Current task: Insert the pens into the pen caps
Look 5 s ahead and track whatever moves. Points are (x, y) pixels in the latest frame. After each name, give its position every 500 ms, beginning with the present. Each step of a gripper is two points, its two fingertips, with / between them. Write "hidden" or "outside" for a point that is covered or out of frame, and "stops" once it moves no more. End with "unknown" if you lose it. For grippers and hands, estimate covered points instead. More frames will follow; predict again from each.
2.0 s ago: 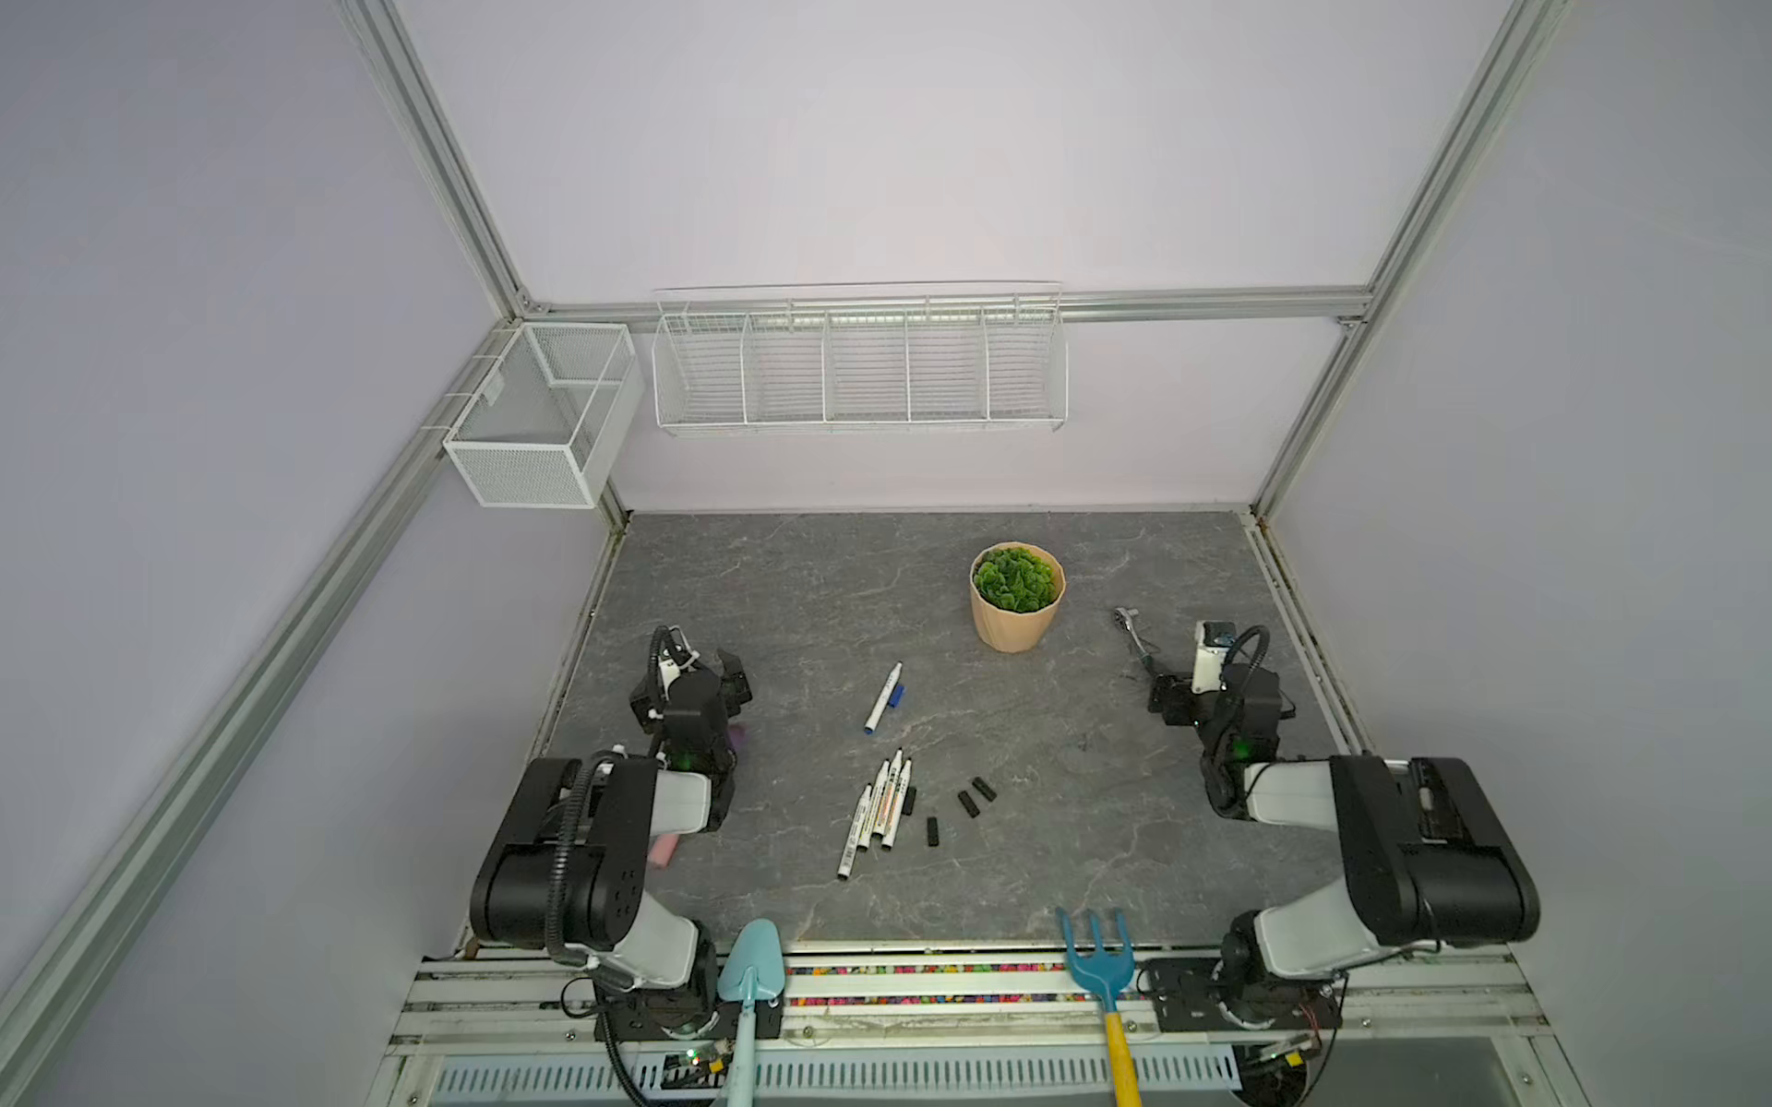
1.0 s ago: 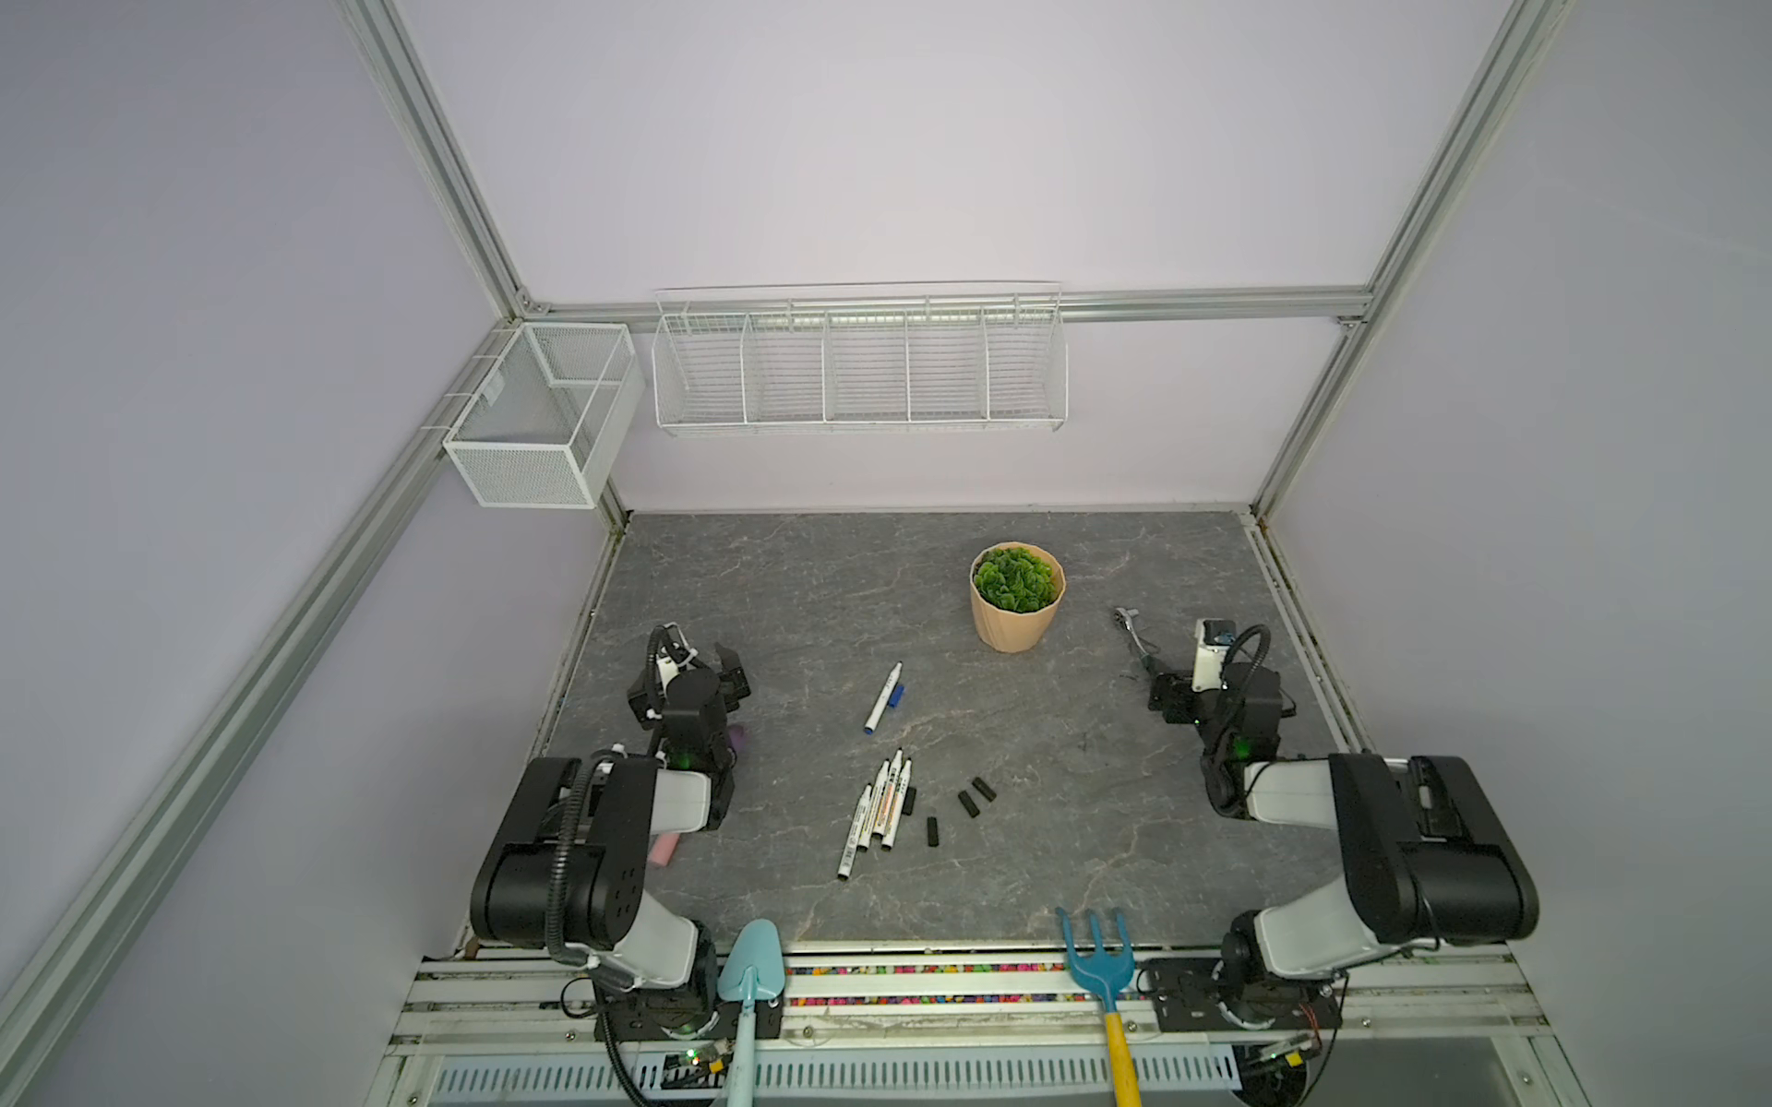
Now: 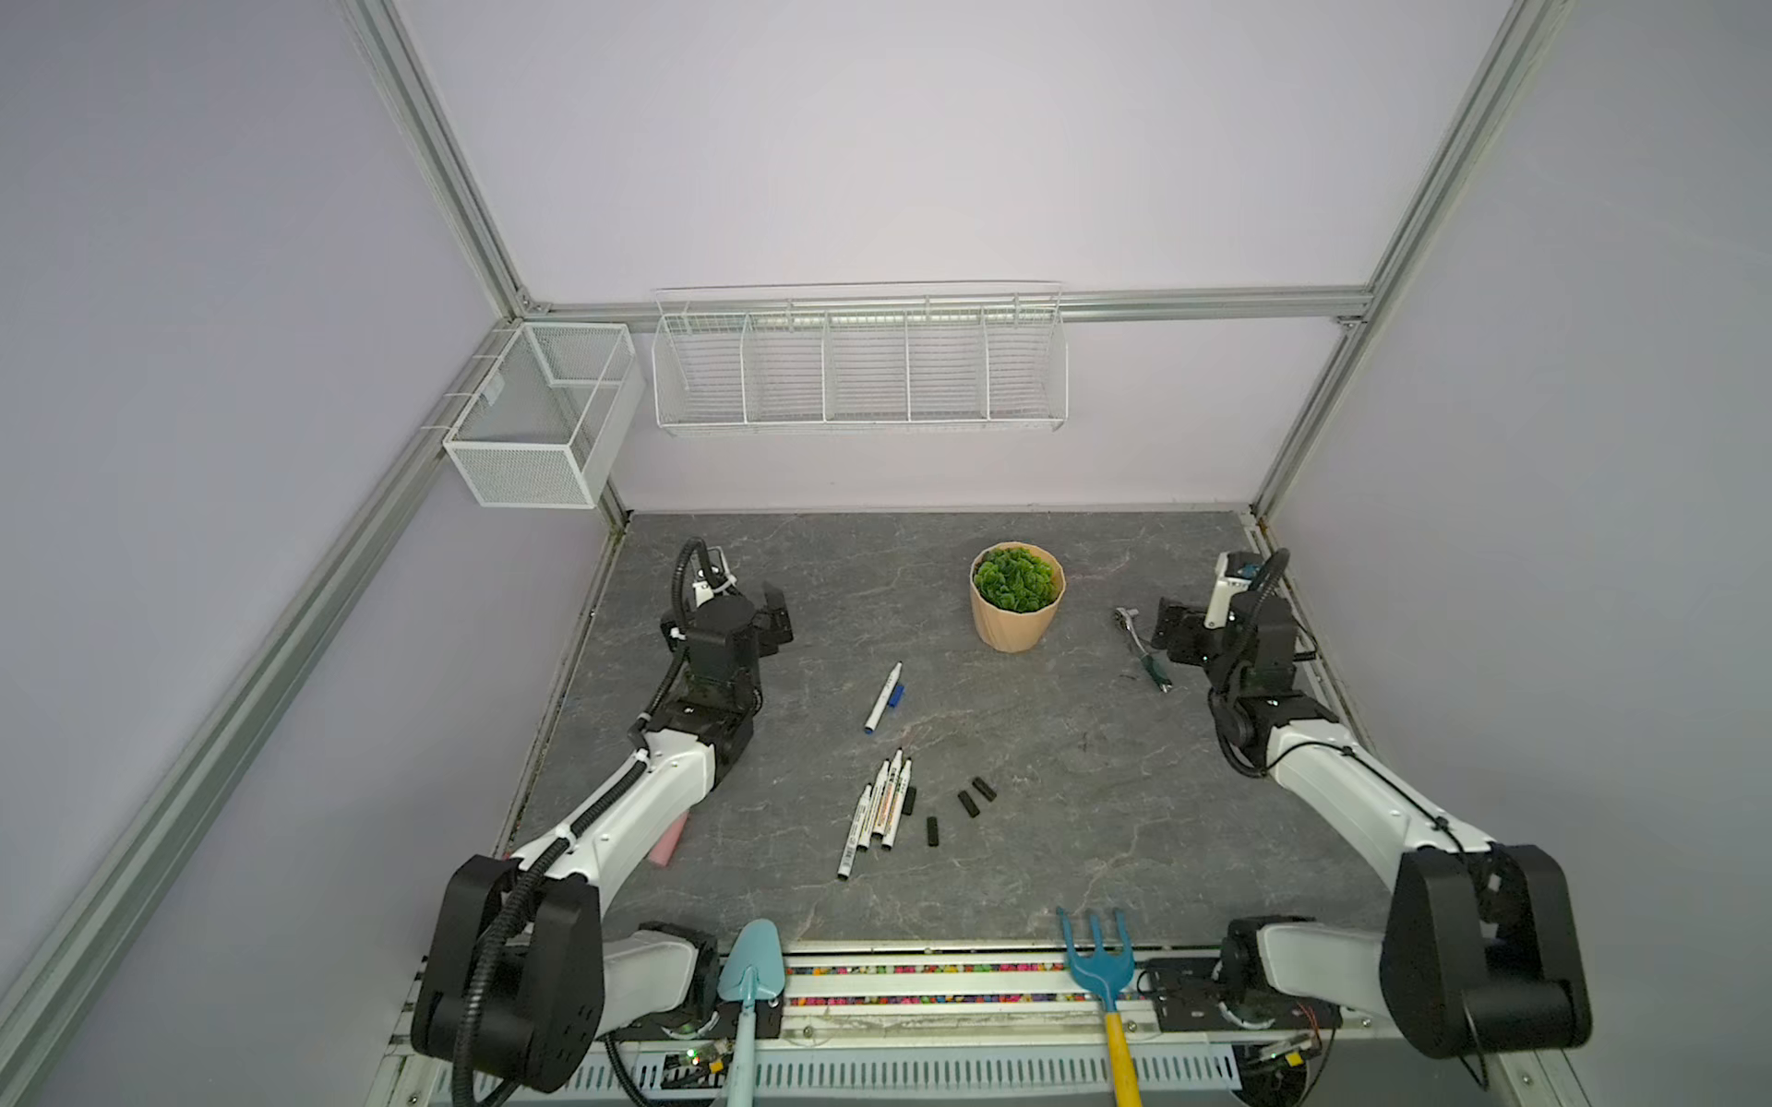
white marker with blue tip: (883, 697) (883, 697) (883, 697) hidden hidden hidden (930, 631) (927, 634) (927, 634) (925, 628) hidden
left gripper: (712, 589)/(775, 589) (872, 703)/(878, 736) (875, 696)/(893, 708) (877, 699)/(890, 706) (887, 691)/(899, 695) (903, 675)/(916, 678) (919, 659)/(933, 661) (919, 661)/(933, 664) (916, 656)/(944, 661) (914, 645)/(941, 653) (866, 647)/(891, 658)
right gripper: (1163, 603)/(1218, 598) (1069, 581)/(1080, 609) (1049, 598)/(1055, 625) (1049, 598)/(1055, 625) (1023, 600)/(1031, 625) (979, 603)/(990, 625) (936, 606)/(950, 625) (922, 609)/(941, 625) (919, 606)/(939, 623) (919, 606)/(939, 623) (904, 640)/(924, 654)

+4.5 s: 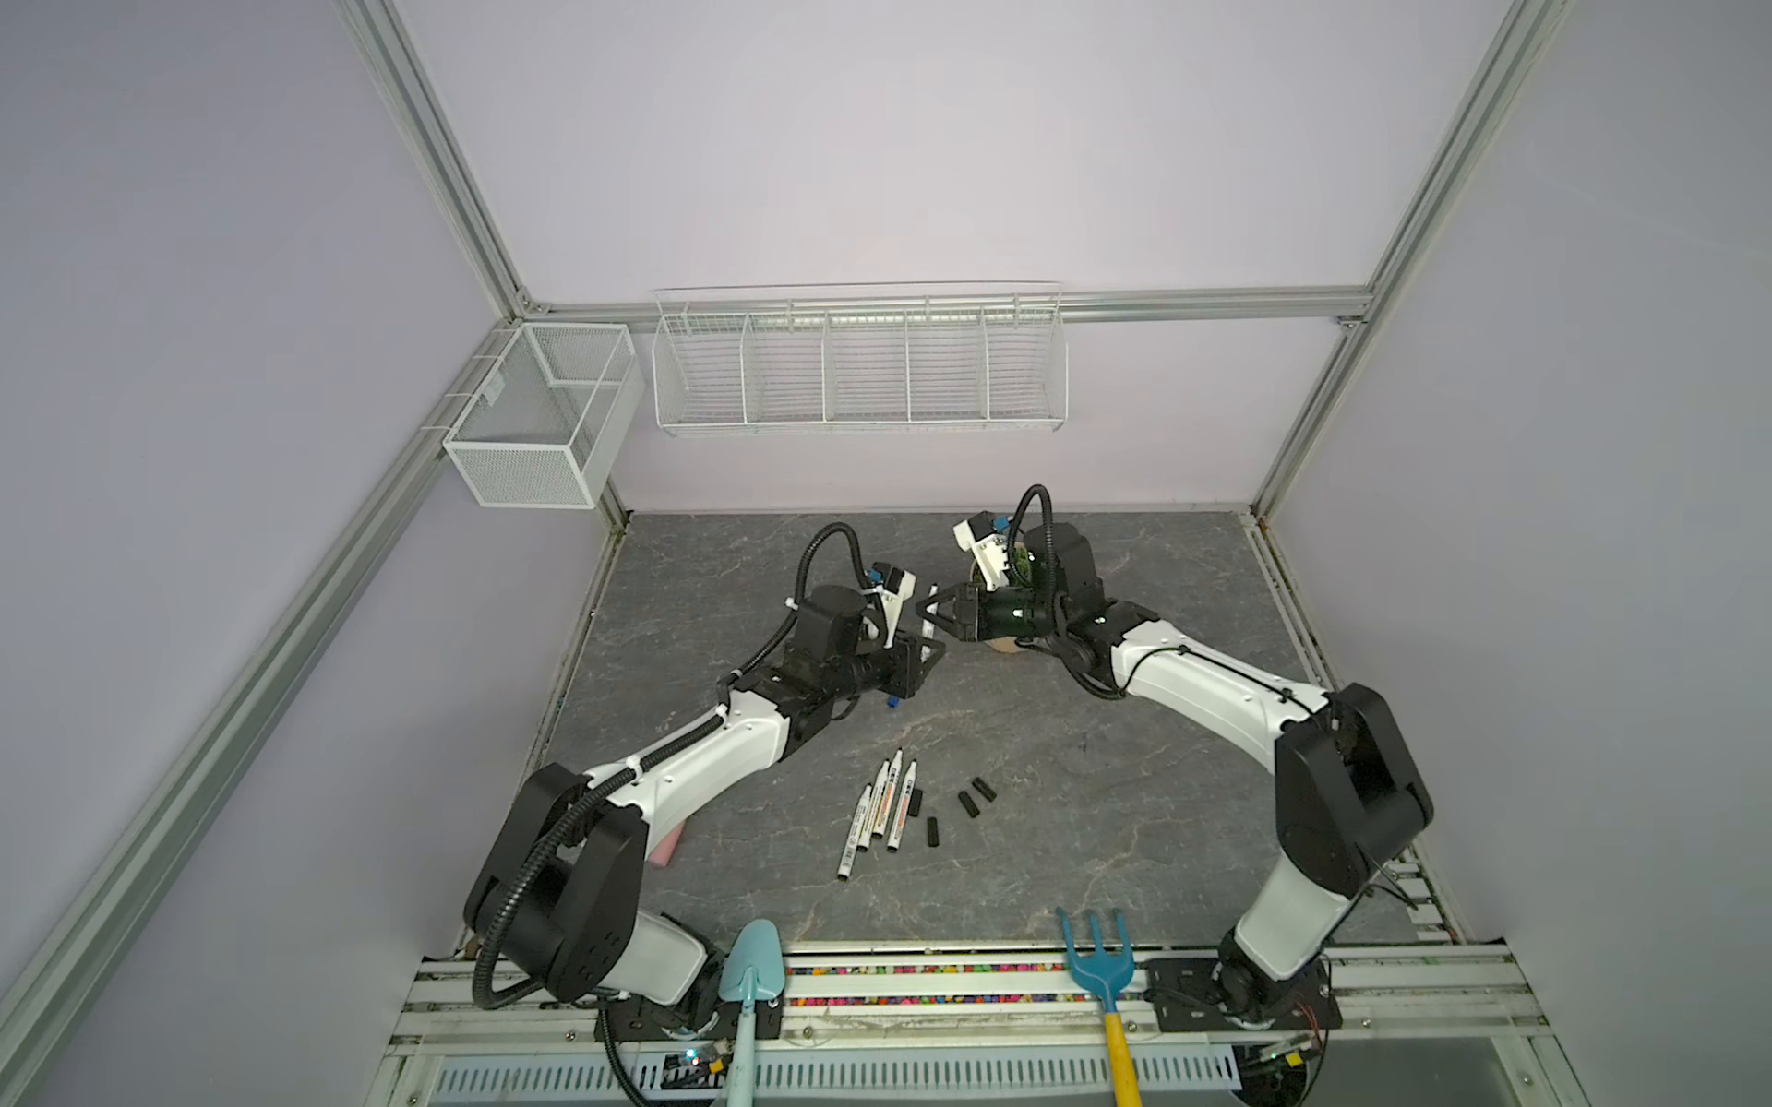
white marker with blue tip: (925, 628) hidden hidden hidden hidden (781, 628) (838, 642) (896, 656) (926, 658) (937, 653) (940, 649)
blue pen cap: (891, 697) (891, 697) (891, 697) hidden hidden hidden hidden (963, 587) (959, 589) stops
left gripper: (914, 645)/(941, 653) (866, 647)/(891, 658) (819, 649)/(840, 662) (799, 652)/(818, 665) (797, 654)/(816, 668) (795, 656)/(814, 670) (843, 664)/(865, 673) (892, 672)/(916, 677) (918, 673)/(942, 676) (929, 669)/(954, 671) (932, 665)/(957, 668)
right gripper: (919, 606)/(939, 623) (904, 640)/(924, 654) (889, 673)/(909, 685) (884, 688)/(903, 699) (887, 691)/(903, 701) (889, 695)/(903, 703) (918, 645)/(928, 655) (946, 595)/(953, 606) (954, 578)/(960, 589) (947, 582)/(955, 593) (942, 586)/(950, 597)

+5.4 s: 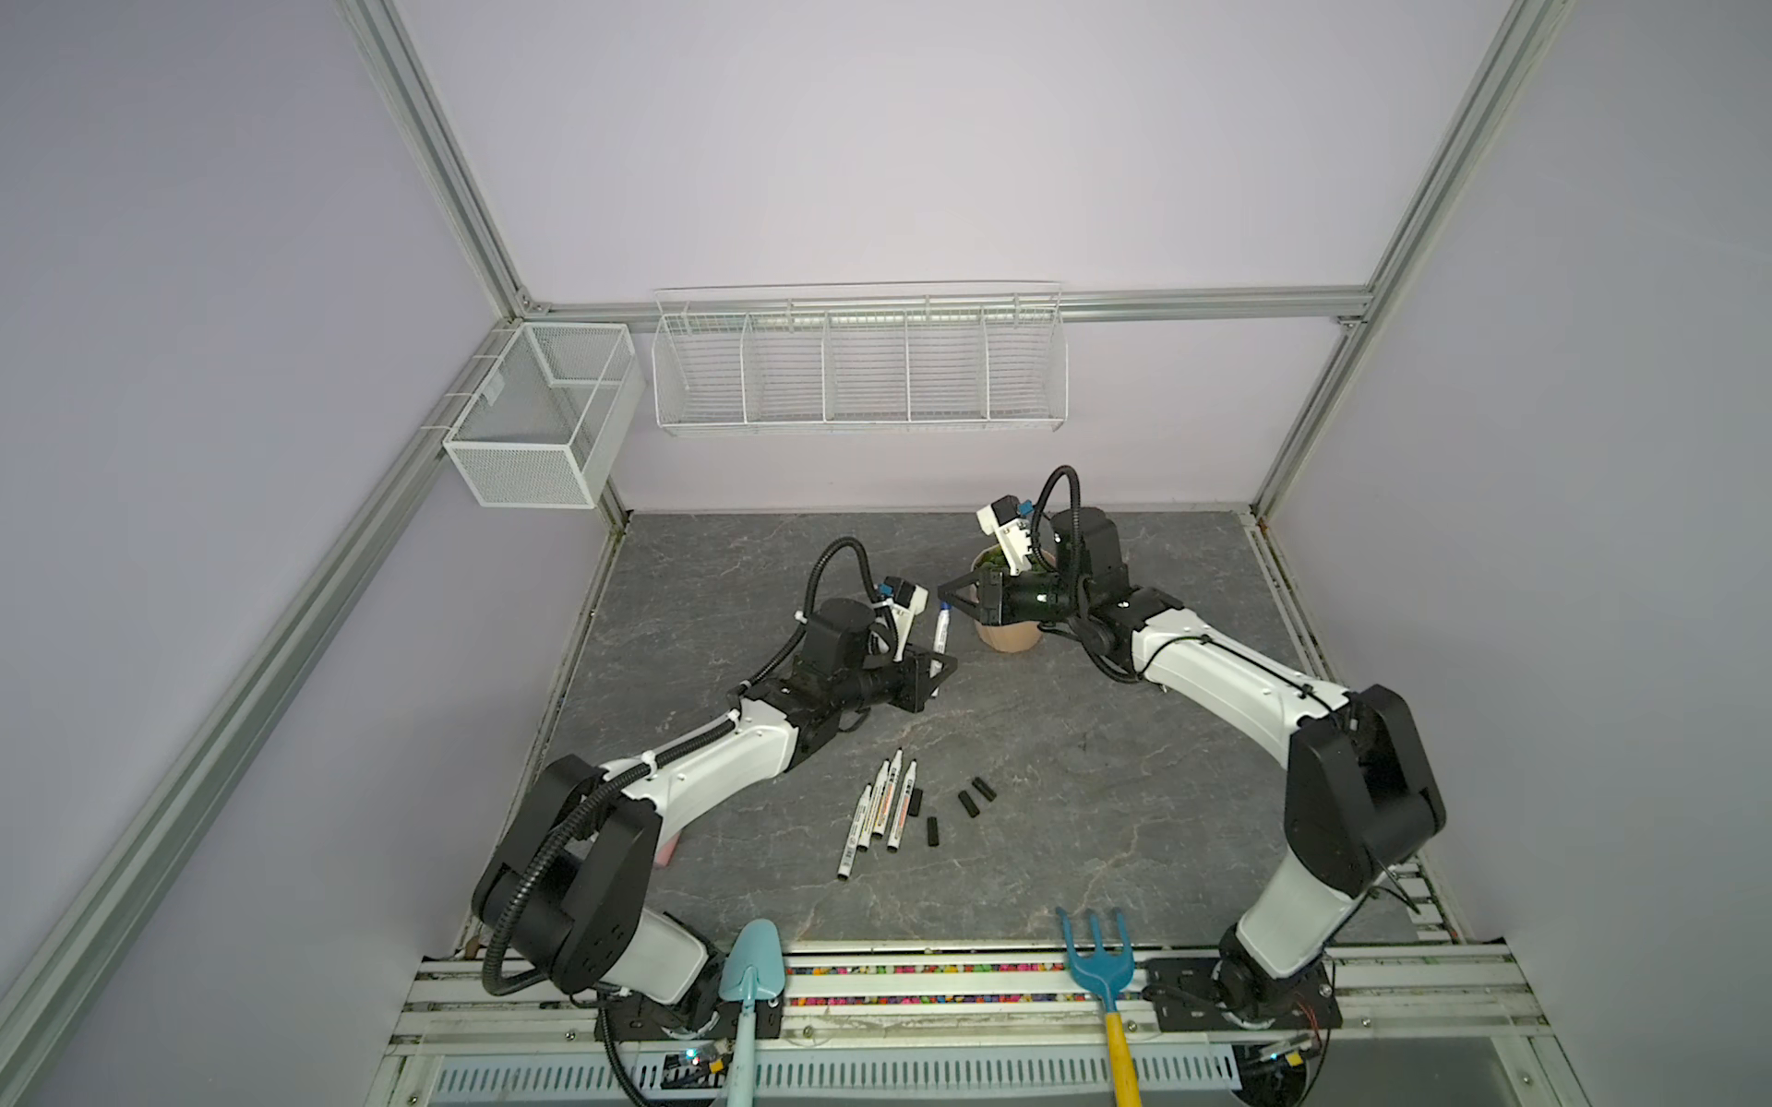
white marker with blue tip: (939, 648) (943, 634) (937, 631) (934, 629) (933, 624) (925, 613) (922, 606) (924, 608) (929, 614) stops
left gripper: (930, 661)/(955, 664) (935, 645)/(960, 646) (929, 644)/(956, 644) (925, 640)/(953, 640) (925, 635)/(952, 635) (917, 626)/(945, 624) (915, 619)/(941, 617) (919, 617)/(945, 617) (923, 622)/(951, 622) (927, 629)/(955, 629) (926, 638)/(951, 638)
right gripper: (939, 589)/(947, 601) (943, 573)/(952, 584) (942, 575)/(950, 586) (944, 578)/(950, 591) (940, 576)/(945, 590) (939, 587)/(944, 603) (941, 581)/(946, 596) (934, 562)/(939, 577) (921, 552)/(929, 569) (928, 554)/(936, 571) (931, 564)/(939, 577)

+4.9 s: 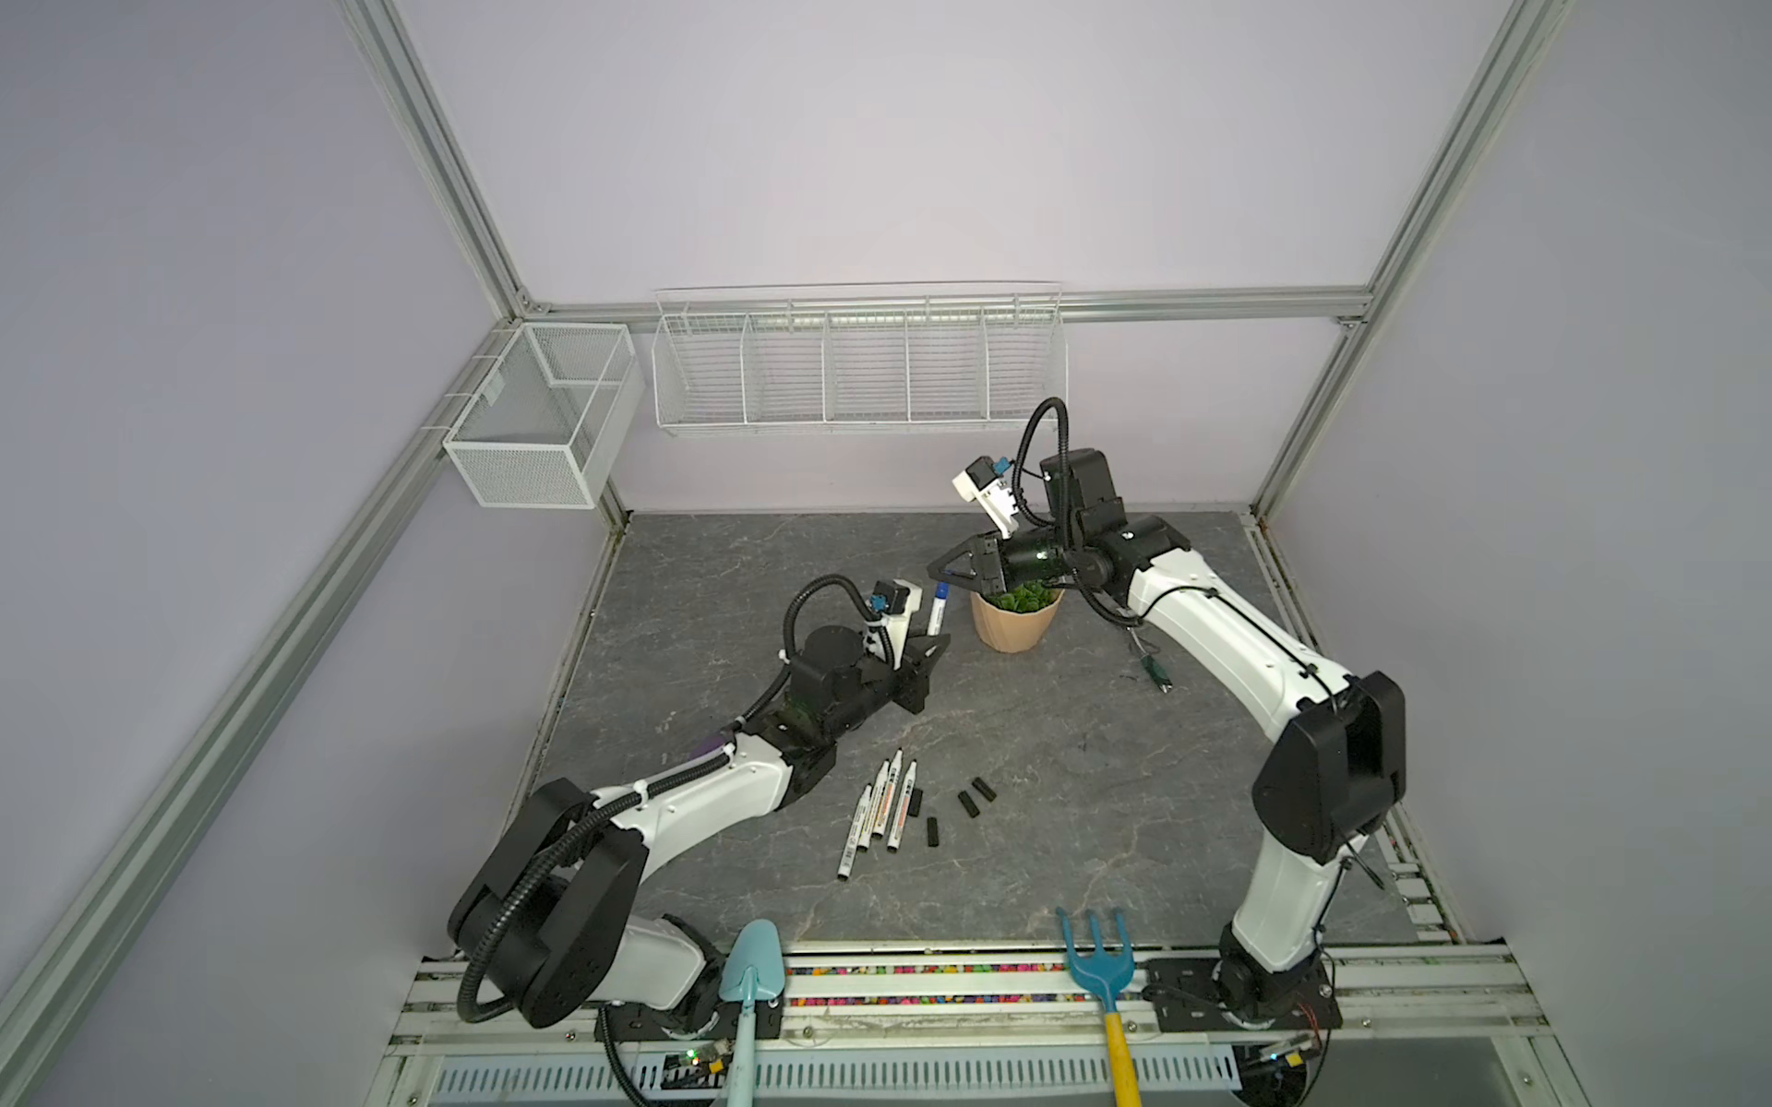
blue pen cap: (941, 589) (946, 585) (950, 570) (955, 564) (947, 561) (943, 557) (940, 553) (941, 564) (944, 588) (935, 597) (931, 597)
left gripper: (925, 639)/(950, 639) (931, 634)/(956, 634) (939, 620)/(963, 620) (938, 614)/(961, 617) (936, 609)/(958, 611) (932, 604)/(956, 605) (929, 599)/(954, 600) (929, 608)/(954, 609) (934, 635)/(958, 636) stops
right gripper: (930, 565)/(939, 578) (933, 560)/(942, 574) (936, 545)/(945, 559) (943, 539)/(952, 553) (933, 537)/(941, 551) (930, 533)/(938, 549) (927, 531)/(936, 548) (927, 545)/(938, 561) (934, 589)/(946, 603) (974, 573)/(987, 587) (1022, 530)/(1036, 544)

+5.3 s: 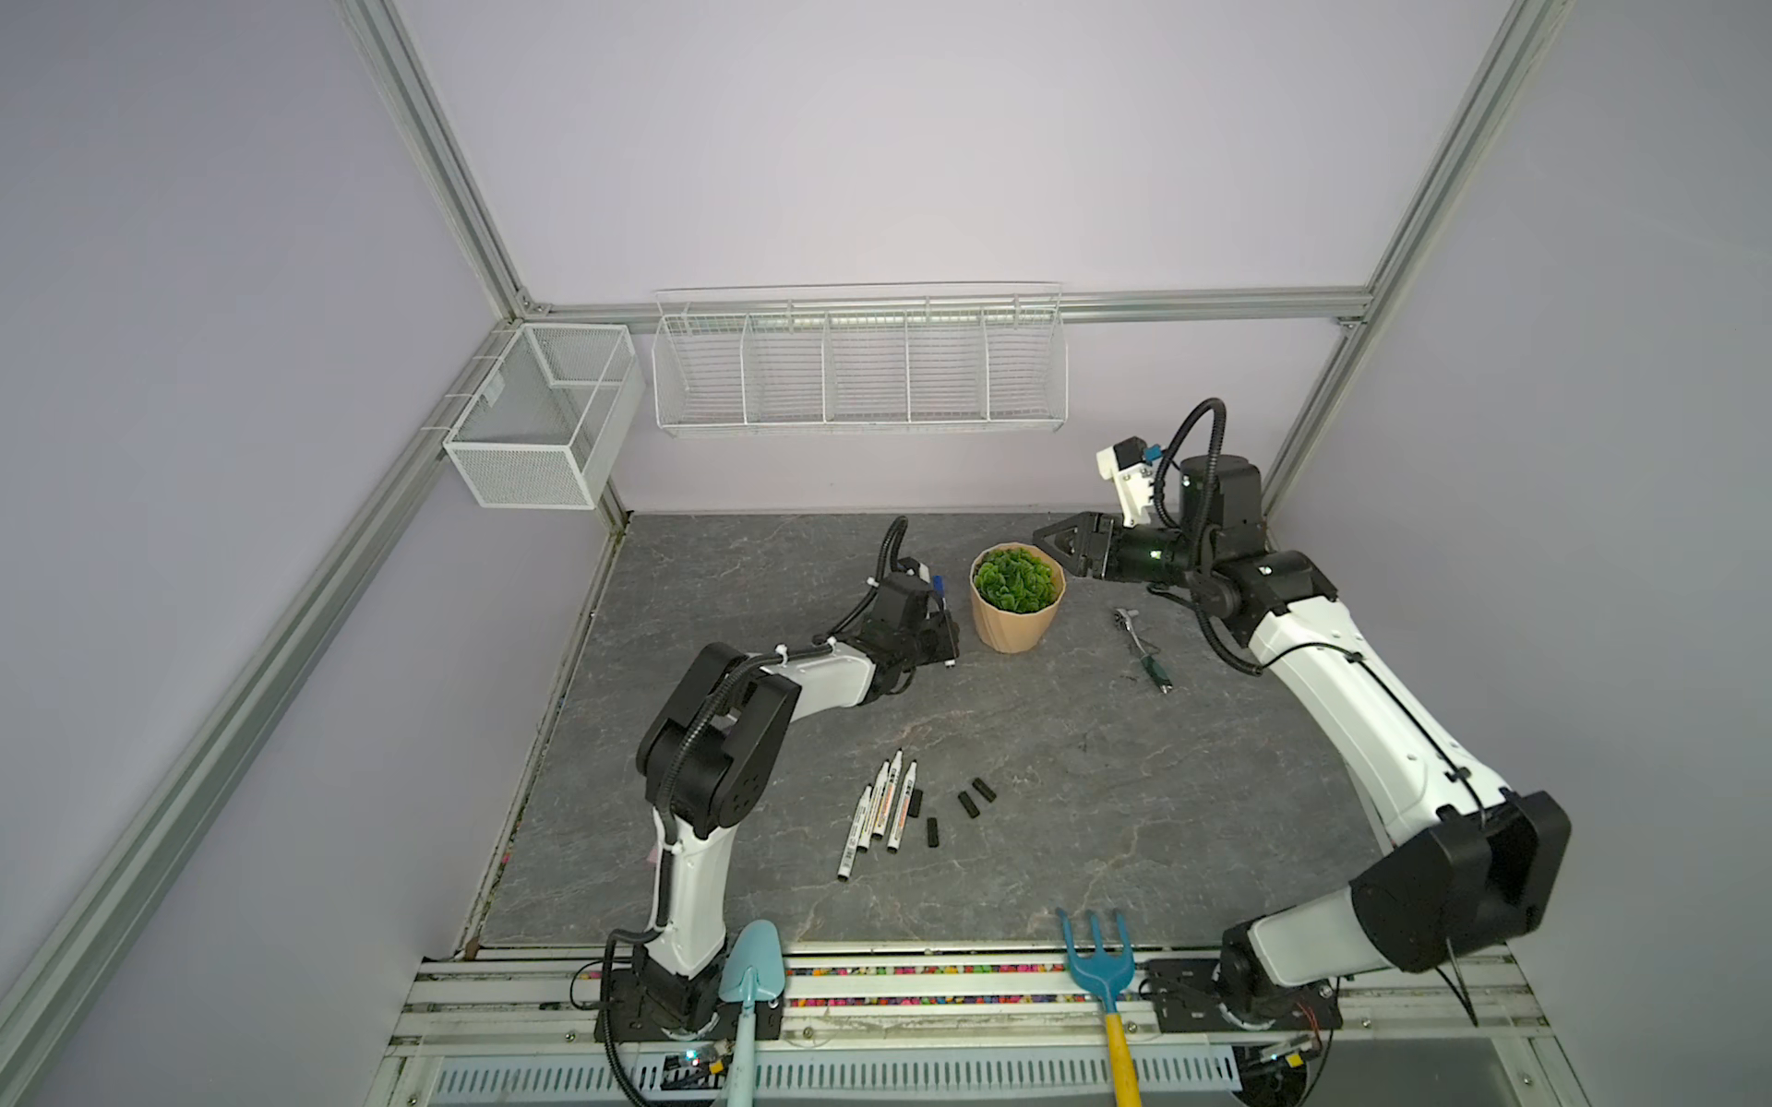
white marker with blue tip: (944, 628) (953, 639) (963, 639) (966, 648) (966, 664) (962, 673) (961, 678) hidden hidden hidden (975, 695)
blue pen cap: (939, 589) (951, 603) (963, 603) (966, 614) (971, 633) (976, 644) (977, 656) hidden (972, 659) (991, 664) (991, 661)
left gripper: (939, 637)/(955, 637) (945, 646)/(961, 646) (955, 648)/(972, 648) (958, 653)/(977, 653) (958, 662)/(977, 665) (955, 668)/(976, 674) (955, 670)/(975, 681) (952, 667)/(972, 678) (952, 667)/(972, 678) (969, 673)/(988, 684) (972, 681)/(994, 692)
right gripper: (1033, 534)/(1047, 548) (1039, 538)/(1052, 552) (1041, 542)/(1052, 556) (1033, 587)/(1044, 601) (996, 647)/(1007, 658) (974, 649)/(986, 661) (958, 637)/(972, 650) (969, 656)/(980, 670) (977, 642)/(991, 656) (1024, 664)/(1038, 678) (994, 661)/(1008, 678)

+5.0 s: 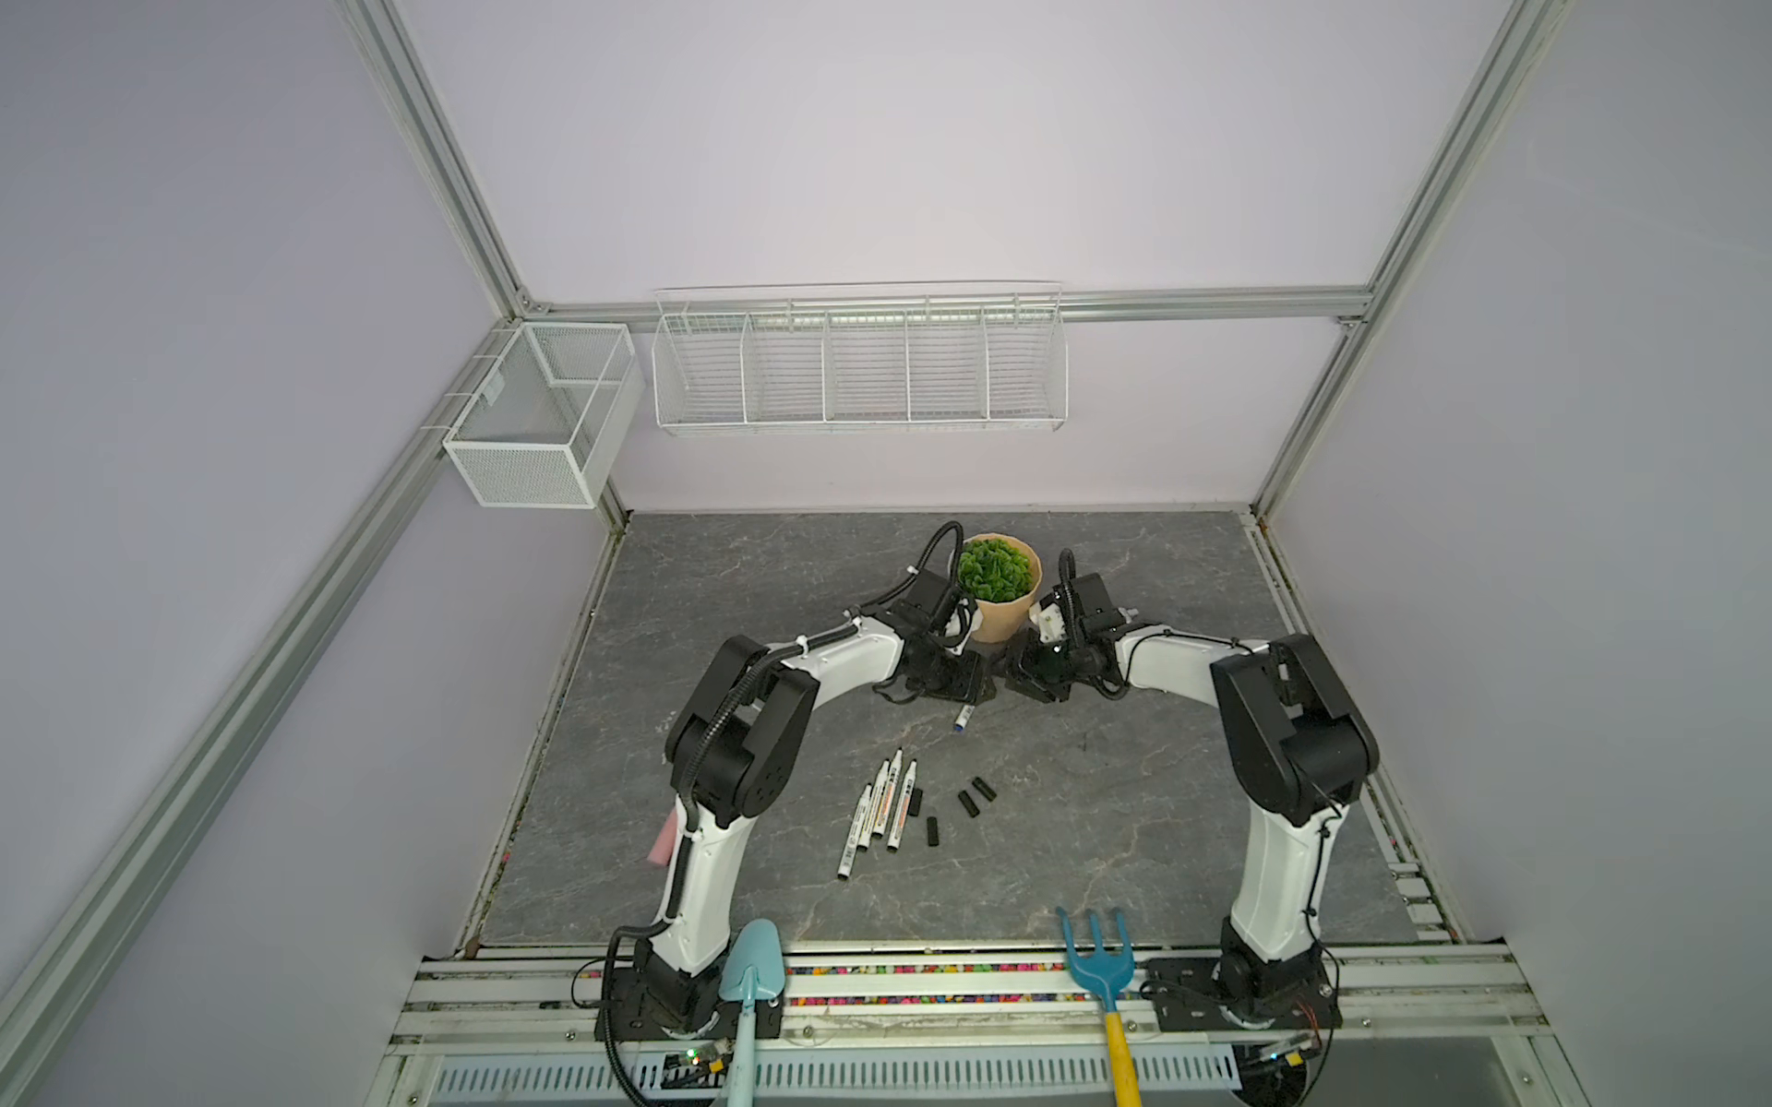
white marker with black tip: (856, 833) (856, 833) (856, 833) (856, 833) hidden hidden hidden (958, 656) (958, 650) (961, 642) (910, 619)
left gripper: (972, 681)/(994, 692) (961, 692)/(986, 703) (898, 756)/(919, 767) (841, 819)/(861, 830) (839, 847)/(858, 855) (842, 839)/(861, 844) (890, 731)/(906, 735) (947, 675)/(963, 678) (950, 664)/(969, 667) (952, 653)/(972, 656) (904, 639)/(926, 640)
right gripper: (994, 661)/(1008, 678) (991, 661)/(1008, 678) (1017, 649)/(1030, 664) (1034, 639)/(1045, 655) (1041, 637)/(1049, 653) (1041, 637)/(1049, 653) (997, 625)/(1013, 640) (941, 623)/(963, 637) (941, 617)/(963, 634) (944, 612)/(966, 628) (949, 635)/(969, 649)

